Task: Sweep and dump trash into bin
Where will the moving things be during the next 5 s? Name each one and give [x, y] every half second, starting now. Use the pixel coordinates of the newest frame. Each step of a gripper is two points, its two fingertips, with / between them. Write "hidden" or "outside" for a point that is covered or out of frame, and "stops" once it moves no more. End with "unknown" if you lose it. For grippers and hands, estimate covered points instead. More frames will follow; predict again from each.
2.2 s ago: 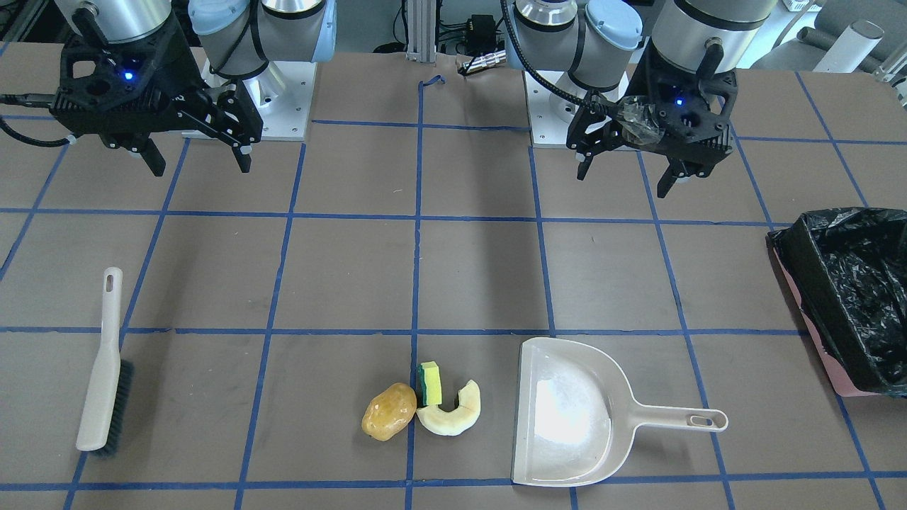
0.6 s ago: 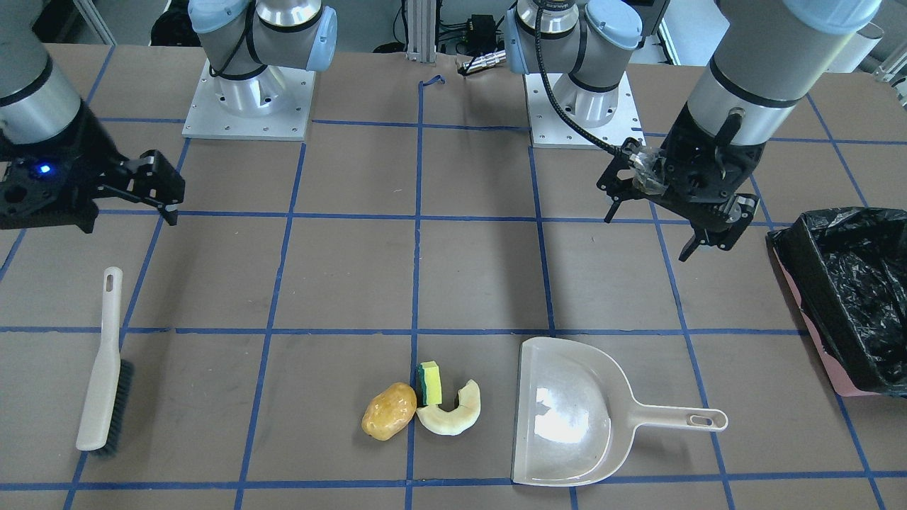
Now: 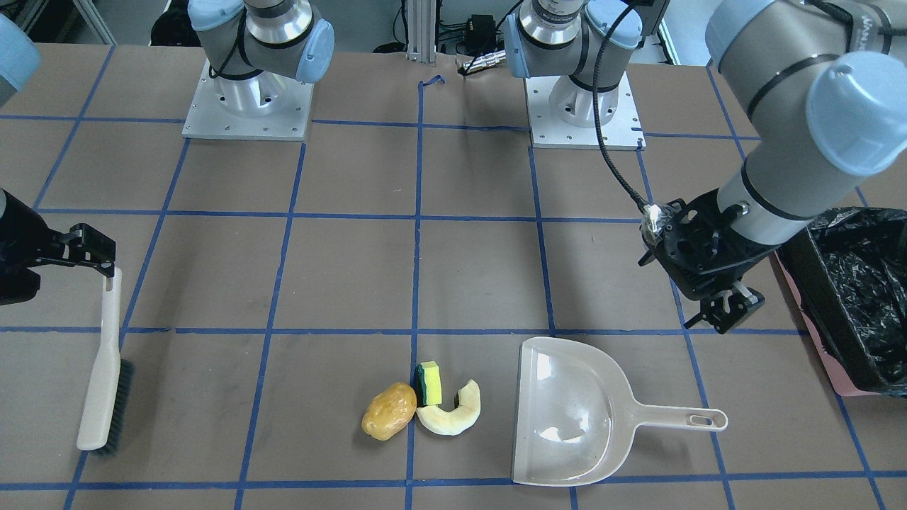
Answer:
white hand brush: [105, 375] [105, 375] [105, 375] [105, 375] [102, 375] [112, 377] [161, 387] [223, 389] [287, 389] [348, 389] [369, 381]
robot's left gripper: [684, 322]/[642, 266] [697, 368]/[678, 307] [684, 395]/[671, 336] [692, 412]/[679, 352] [701, 433]/[686, 373] [698, 440]/[682, 381] [691, 439]/[678, 384] [684, 429]/[676, 393] [682, 425]/[676, 397] stops
robot's right gripper: [111, 271]/[42, 282] [126, 289]/[67, 302] [137, 295]/[81, 303] [144, 297]/[94, 303] [126, 299]/[104, 302] [119, 298]/[103, 300] [176, 303]/[159, 303] [284, 306]/[267, 305] [346, 307]/[330, 306] [365, 306]/[350, 305] [385, 300]/[370, 298]

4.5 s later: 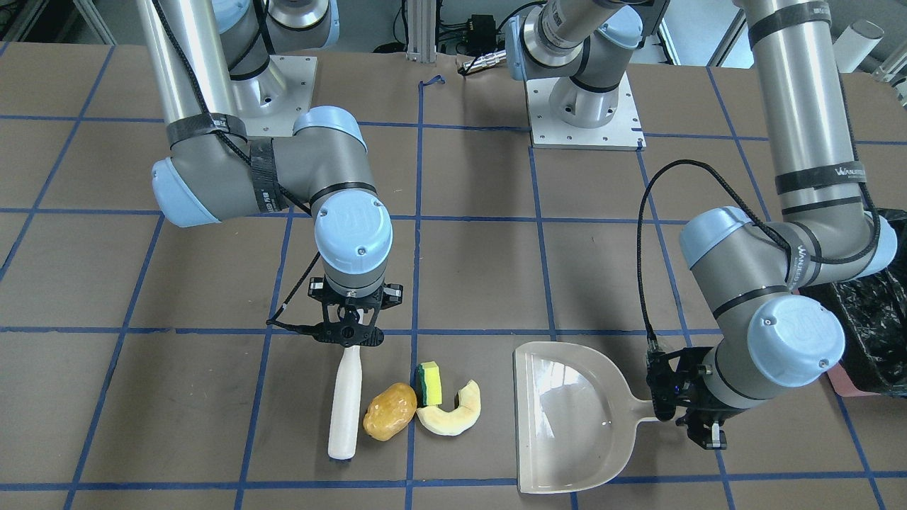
white hand brush: [346, 390] [367, 382] [389, 374] [410, 370] [434, 379] [469, 383] [507, 386] [545, 389] [546, 384] [535, 379] [523, 376]
golden brown potato: [388, 411] [404, 411] [420, 412] [438, 414] [462, 420] [496, 427] [532, 435] [568, 443] [569, 440] [559, 435] [549, 433]
yellow-green sponge: [428, 382] [433, 380] [438, 377] [447, 376] [469, 379] [502, 384] [537, 389] [571, 394] stops
pale curved fruit slice: [452, 414] [464, 416] [475, 418] [490, 420] [514, 424] [540, 430] [567, 435] [593, 441] stops
robot's right gripper: [364, 306]/[349, 305] [383, 301]/[369, 299] [407, 293]/[393, 291] [432, 290]/[418, 288] [453, 299]/[438, 297] [479, 307]/[465, 306] [515, 306]/[500, 306] [551, 309]/[536, 309] [560, 307]/[545, 307] [538, 295]/[523, 294] [525, 295]/[510, 294]

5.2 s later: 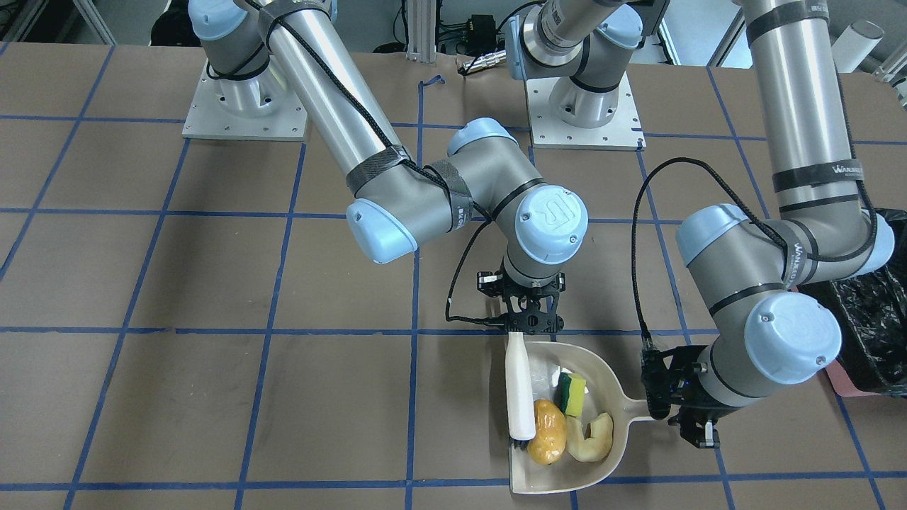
white hand brush: [520, 375] [497, 378] [415, 402] [324, 430] [213, 423] [91, 398] [92, 394] [94, 390] [97, 386] stops
white dustpan: [580, 415] [577, 415] [584, 417] [592, 419] [639, 389] [705, 343] [784, 298] [847, 263] [875, 251] [902, 240] [906, 252]
golden brown potato: [546, 432] [533, 433] [540, 436] [551, 440] [600, 411] [669, 366] [754, 318] [823, 279] [858, 262] [893, 246] [904, 254]
yellow-green sponge: [570, 392] [566, 394] [575, 396] [586, 399] [635, 373] [703, 332] [785, 288] [842, 258] hidden hidden hidden
pale curved fruit slice: [590, 441] [582, 439] [590, 440] [600, 442] [647, 414] [712, 372] [792, 327] [848, 296] hidden hidden hidden
robot's left gripper: [672, 421]/[668, 401] [668, 421]/[664, 401] [666, 422]/[662, 401] [681, 423]/[676, 402] [722, 403]/[716, 382] [801, 361]/[794, 341] [879, 322]/[871, 303] outside outside outside outside
robot's right gripper: [520, 295]/[506, 295] [499, 297]/[485, 296] [476, 304]/[461, 303] [375, 327]/[359, 325] [224, 322]/[206, 321] [122, 315]/[105, 315] [115, 314]/[98, 315] [123, 311]/[107, 311] [130, 307]/[114, 307] [131, 305]/[110, 304] [135, 306]/[103, 305]

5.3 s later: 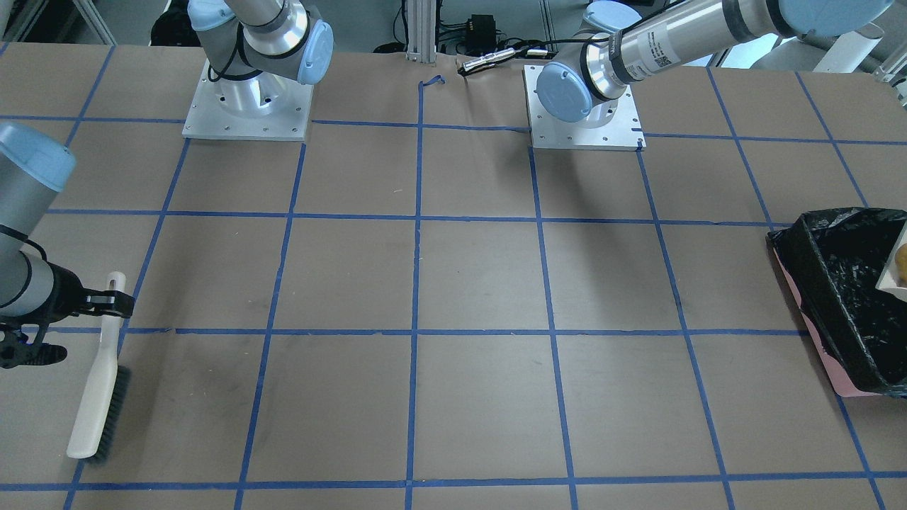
white dustpan: [906, 262] [906, 263] [906, 263] [906, 262] [906, 256] [906, 251] [906, 247] [906, 243] [906, 237] [906, 231] [866, 273]
golden brown potato: [906, 262] [900, 263] [893, 264] [880, 265] [846, 263] [821, 262] stops
pale curved fruit slice: hidden hidden hidden hidden hidden [900, 259] [880, 268] [849, 282] [847, 281] [845, 279] hidden
robot's right gripper: [126, 311]/[84, 309] [95, 262]/[25, 257] [117, 202]/[37, 195] [214, 193]/[137, 181] [216, 206]/[134, 199] [224, 211]/[143, 210] [231, 203]/[151, 204] stops

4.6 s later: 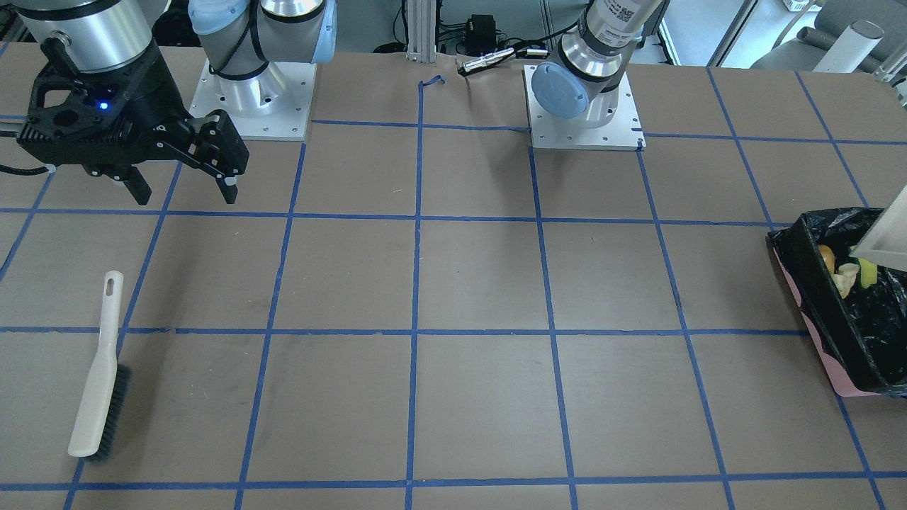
white dustpan: [906, 229] [856, 284] [799, 331] [728, 363] [657, 394] [602, 417] [591, 413] [584, 410] stops
robot's left gripper: outside outside outside/[904, 350] [782, 407]/[775, 385] [723, 422]/[717, 400] [703, 424]/[698, 402] [687, 423]/[683, 402] [679, 422]/[676, 401] [674, 424]/[670, 395] [666, 426]/[658, 378] [656, 405]/[636, 354]

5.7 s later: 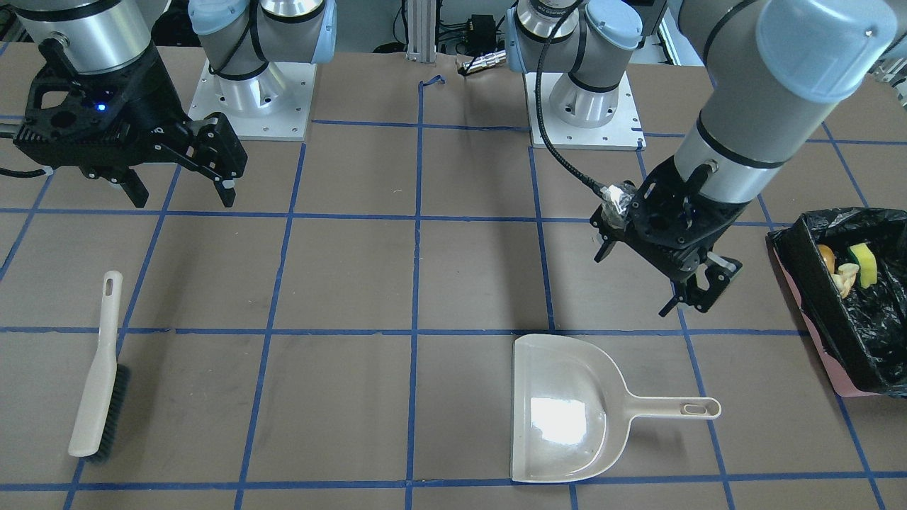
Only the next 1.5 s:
robot's left gripper: [659, 311]/[601, 262] [653, 207]/[585, 180] [664, 176]/[595, 165] [663, 176]/[595, 167]

